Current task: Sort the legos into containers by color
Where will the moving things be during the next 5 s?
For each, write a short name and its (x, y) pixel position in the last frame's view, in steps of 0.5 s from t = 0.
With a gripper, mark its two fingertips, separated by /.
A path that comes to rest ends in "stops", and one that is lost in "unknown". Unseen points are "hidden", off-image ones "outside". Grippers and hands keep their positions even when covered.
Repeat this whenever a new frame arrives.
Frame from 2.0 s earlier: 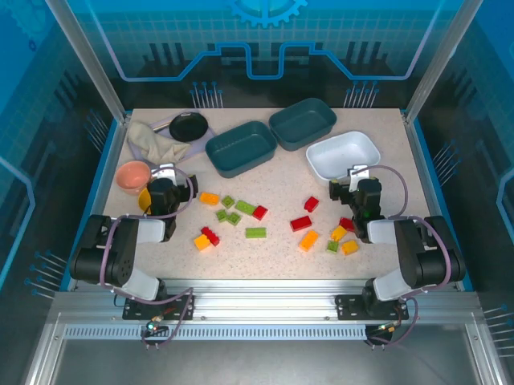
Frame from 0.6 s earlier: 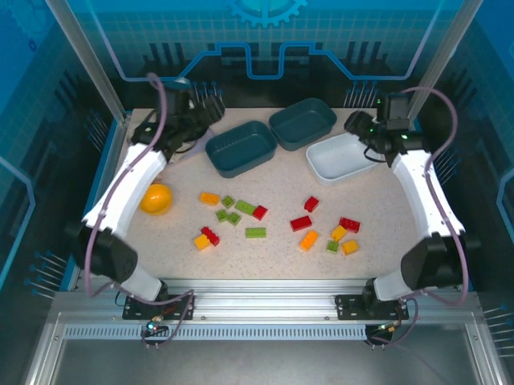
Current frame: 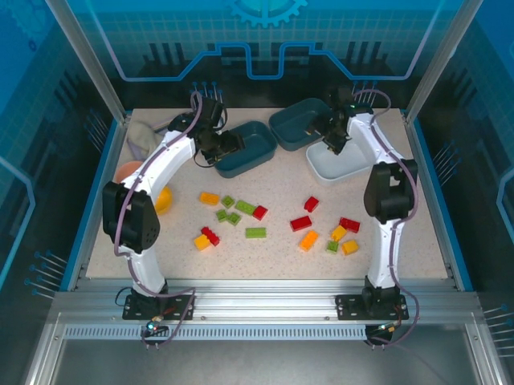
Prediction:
teal container: (241, 148) (241, 148) (241, 148) (241, 148) (242, 148) (246, 147) (250, 146) (258, 150) (253, 156) (250, 155) (249, 154)
teal container: (303, 124) (303, 124) (306, 129) (312, 140) (317, 151) (316, 153) (315, 155) (313, 156) (300, 156) stops
white container: (343, 157) (343, 157) (348, 157) (356, 158) (365, 158) (363, 158) (362, 157) (361, 157) (345, 152) stops
robot's left gripper: (223, 157)/(240, 149) (236, 145)/(255, 137) (238, 146)/(257, 138) (226, 147)/(243, 142) (198, 162)/(217, 155) (213, 163)/(219, 159) (225, 170)/(228, 168) (239, 179)/(240, 178) (259, 189)/(263, 181) (258, 183)/(265, 171) (248, 170)/(255, 159)
robot's right gripper: (310, 134)/(327, 148) (307, 137)/(321, 150) (312, 141)/(316, 145) (336, 145)/(337, 146) (338, 158)/(340, 159) (338, 161)/(339, 161) (337, 160)/(338, 161) (335, 162)/(336, 163) (320, 159)/(321, 159) (320, 162)/(322, 162) (322, 164)/(323, 164)

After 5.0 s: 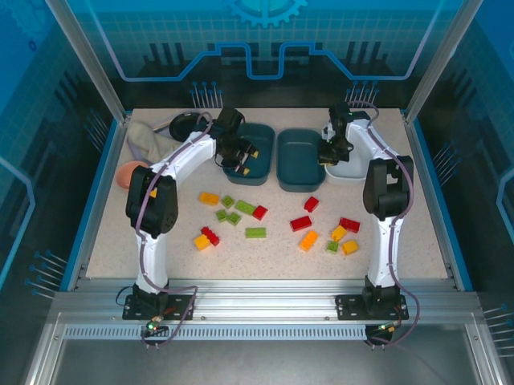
long red lego: (349, 225) (349, 225) (349, 225) (349, 225) (348, 216) (345, 196) (342, 175) (342, 166) hidden (342, 166) (342, 166)
orange lego: (209, 198) (209, 198) (209, 198) hidden hidden hidden (209, 198) (209, 198) (209, 198) (209, 197) (213, 187)
robot's left gripper: (248, 170)/(254, 159) (242, 168)/(255, 152) (248, 175)/(273, 166) (264, 203)/(289, 202) (271, 206)/(296, 206) (272, 203)/(296, 203) (252, 172)/(275, 161) (209, 185)/(228, 165) (198, 214)/(209, 192) (205, 208)/(213, 191) (206, 199)/(209, 191)
robot's right gripper: (322, 164)/(323, 164) (316, 160)/(327, 162) (348, 176)/(365, 187) (348, 212)/(357, 231) (345, 214)/(350, 231) (349, 217)/(351, 223) (345, 159)/(350, 163) (332, 148)/(349, 158) (268, 174)/(286, 168) (263, 197)/(279, 188) (265, 195)/(281, 187)

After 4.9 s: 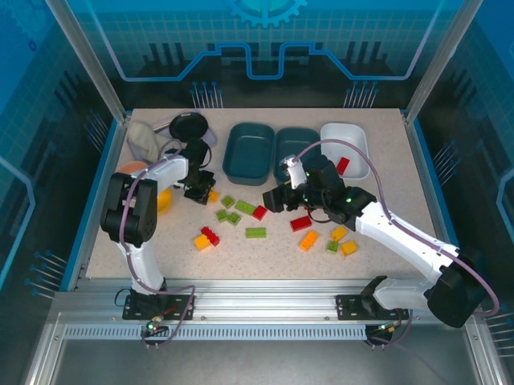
orange lego: (209, 195) (232, 154) (243, 152) stops
small green lego: (333, 246) (333, 246) (333, 246) (333, 246) hidden hidden hidden (294, 170) (293, 169) hidden hidden
small yellow-orange lego: (349, 248) (349, 248) (349, 248) (349, 248) hidden hidden hidden (347, 237) stops
robot's left gripper: (206, 200)/(210, 193) (228, 147)/(236, 141) (242, 161)/(255, 154) (247, 148)/(269, 137) (234, 200)/(258, 191) (234, 207)/(256, 199) (229, 198)/(252, 189) (217, 194)/(240, 180) (189, 228)/(212, 214) (185, 261)/(208, 254) (187, 253)/(211, 247)
robot's right gripper: (264, 196)/(281, 188) (286, 168)/(304, 168) (313, 179)/(330, 186) (326, 231)/(344, 239) (324, 251)/(341, 262) (327, 243)/(337, 249) (322, 214)/(329, 217) (286, 164)/(294, 165) (278, 161)/(295, 162) (266, 211)/(282, 205) (263, 209)/(279, 204)

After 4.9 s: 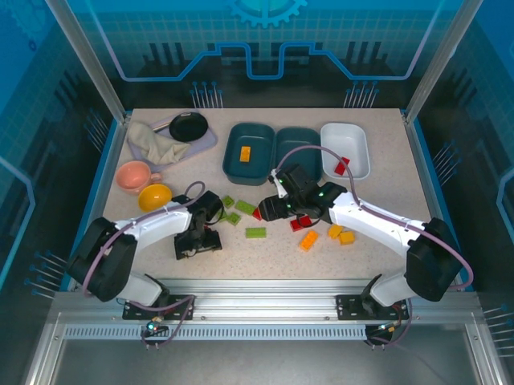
small yellow-orange lego: hidden (202, 242) (202, 244) (219, 191) (251, 164) (251, 166) (251, 167) (251, 168) hidden hidden (251, 168)
small red lego: hidden hidden hidden (311, 204) (311, 204) (311, 204) (311, 204) (312, 204) hidden (352, 170) (353, 171)
robot's left gripper: (187, 256)/(212, 251) (193, 245)/(214, 237) (196, 247)/(207, 242) (215, 194)/(227, 190) (245, 167)/(256, 164) (244, 163)/(265, 156) (232, 179)/(254, 167) (225, 192)/(245, 181) (239, 186)/(260, 175) (261, 172)/(282, 162) (261, 179)/(283, 171)
robot's right gripper: (264, 210)/(280, 205) (263, 208)/(279, 203) (247, 208)/(261, 202) (268, 170)/(284, 169) (281, 158)/(299, 160) (301, 182)/(320, 186) (302, 198)/(319, 205) (308, 204)/(317, 208) (329, 176)/(337, 178) (349, 165)/(356, 168) (341, 161)/(359, 166)

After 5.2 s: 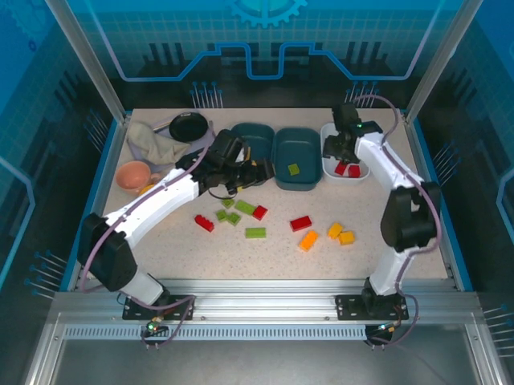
small green lego: (227, 201) (227, 201) (227, 201) hidden hidden hidden hidden hidden hidden (299, 179) (299, 179)
robot's left gripper: (248, 184)/(270, 175) (205, 213)/(225, 199) (203, 214)/(221, 200) (182, 219)/(200, 199) (179, 224)/(196, 204) (179, 224)/(195, 205) (203, 208)/(221, 192) (223, 206)/(243, 194) (214, 210)/(235, 198) (267, 213)/(288, 213) (297, 236)/(318, 245)
robot's right gripper: (330, 154)/(348, 157) (260, 206)/(275, 198) (249, 221)/(264, 211) (222, 206)/(237, 196) (222, 205)/(235, 197) (226, 203)/(233, 199) (276, 155)/(285, 154) (292, 175)/(302, 176) (291, 166)/(306, 167) (312, 190)/(331, 192) (346, 213)/(370, 220)

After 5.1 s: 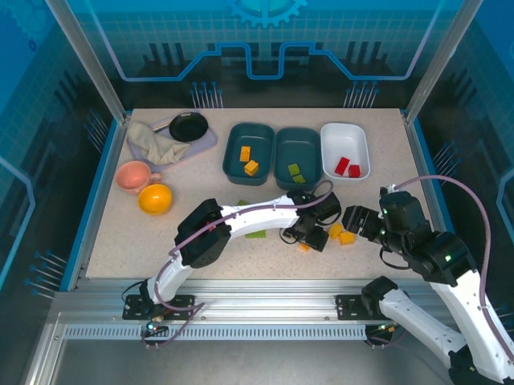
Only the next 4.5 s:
long orange lego: (308, 240) hidden hidden (247, 170) (240, 167) stops
long red lego: hidden hidden (205, 223) (205, 223) (205, 223) (205, 223) (205, 223) (205, 223) (207, 221) (262, 177)
robot's left gripper: (296, 237)/(316, 246) (300, 241)/(308, 245) (268, 191)/(277, 192) (236, 162)/(244, 161) (233, 170)/(245, 167) (230, 154)/(248, 147) (169, 208)/(187, 192) (141, 252)/(158, 233) (140, 257)/(156, 237) (177, 232)/(191, 216)
robot's right gripper: (348, 214)/(371, 222) (351, 214)/(374, 222) (324, 193)/(345, 196) (285, 166)/(303, 173) (284, 159)/(300, 167) (280, 175)/(298, 177) (223, 217)/(237, 207) (198, 221)/(210, 210) (202, 222)/(207, 217) (228, 182)/(233, 180)

